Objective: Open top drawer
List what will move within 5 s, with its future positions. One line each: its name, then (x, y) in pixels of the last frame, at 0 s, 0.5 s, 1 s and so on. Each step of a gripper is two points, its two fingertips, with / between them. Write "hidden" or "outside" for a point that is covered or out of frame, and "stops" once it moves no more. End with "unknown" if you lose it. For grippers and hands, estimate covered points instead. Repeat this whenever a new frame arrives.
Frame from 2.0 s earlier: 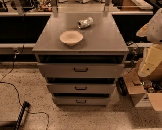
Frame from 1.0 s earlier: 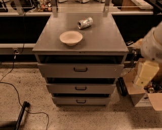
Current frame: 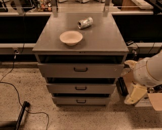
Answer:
gray top drawer: (81, 66) (81, 66) (81, 66) (81, 66) (81, 66) (81, 66) (81, 66) (81, 67) (81, 69) (81, 70) (81, 71)
robot gripper with yellow fingers: (125, 62)/(126, 103) (112, 58)/(113, 95) (104, 57)/(105, 90) (100, 57)/(101, 88) (100, 58)/(102, 86) (101, 59)/(104, 84) (103, 61)/(105, 83) (104, 64)/(104, 79) (104, 68)/(105, 76) (104, 69)/(105, 79) (105, 71)/(107, 86)

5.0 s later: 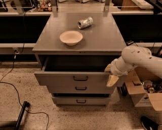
gray top drawer: (81, 71) (81, 71) (81, 71) (81, 71) (81, 71) (80, 73) (80, 76) stops
robot gripper with yellow fingers: (105, 71)/(107, 86) (106, 67)/(108, 88) (107, 63)/(109, 89) (107, 70)/(109, 85) (108, 73)/(108, 81) (109, 76)/(110, 82) (112, 83)/(113, 88) (109, 74)/(113, 91) (107, 69)/(113, 91) (106, 66)/(112, 89) (106, 70)/(109, 82)

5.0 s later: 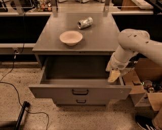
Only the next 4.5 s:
gray top drawer: (80, 77) (80, 77) (80, 77) (80, 77) (80, 78) (80, 79) (80, 81) (80, 83) stops
robot gripper with yellow fingers: (106, 70)/(109, 82) (106, 75)/(107, 78) (107, 78)/(108, 80) (103, 82)/(105, 84) (102, 84)/(104, 86) (103, 86)/(105, 88) (105, 90)/(106, 92) (106, 91)/(108, 93) (107, 89)/(108, 91) (108, 80)/(109, 82)

